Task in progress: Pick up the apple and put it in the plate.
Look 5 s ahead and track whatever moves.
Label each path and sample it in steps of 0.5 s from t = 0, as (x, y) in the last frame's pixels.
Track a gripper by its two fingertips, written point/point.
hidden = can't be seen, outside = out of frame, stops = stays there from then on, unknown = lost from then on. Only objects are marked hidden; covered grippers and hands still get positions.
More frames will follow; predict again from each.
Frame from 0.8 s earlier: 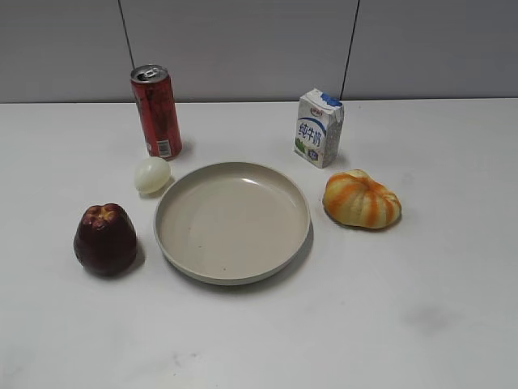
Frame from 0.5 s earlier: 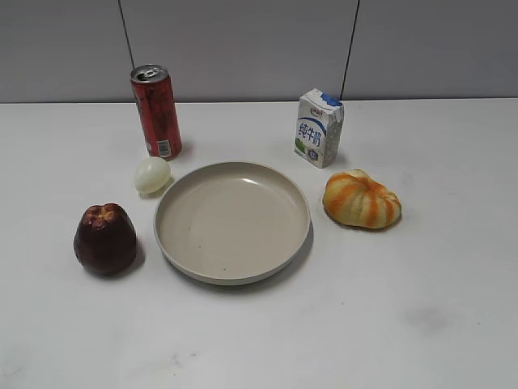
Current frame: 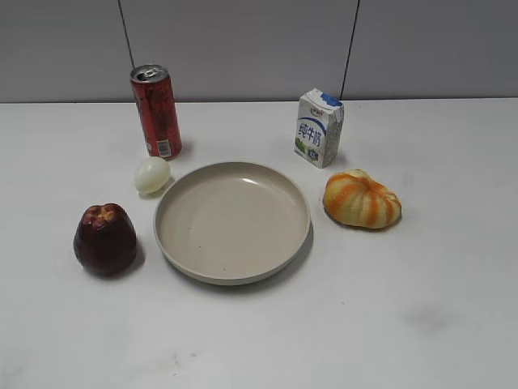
dark red apple: (105, 240) (105, 240) (105, 240) (105, 240) (99, 240) (128, 170) (193, 167) (217, 198) (218, 209) stops
robot's left gripper: outside outside (28, 138)/(79, 153) (76, 199)/(123, 214) (83, 224)/(120, 238) (87, 161)/(128, 170) (185, 139)/(224, 150) (199, 194)/(240, 209) (171, 82)/(220, 99) outside outside

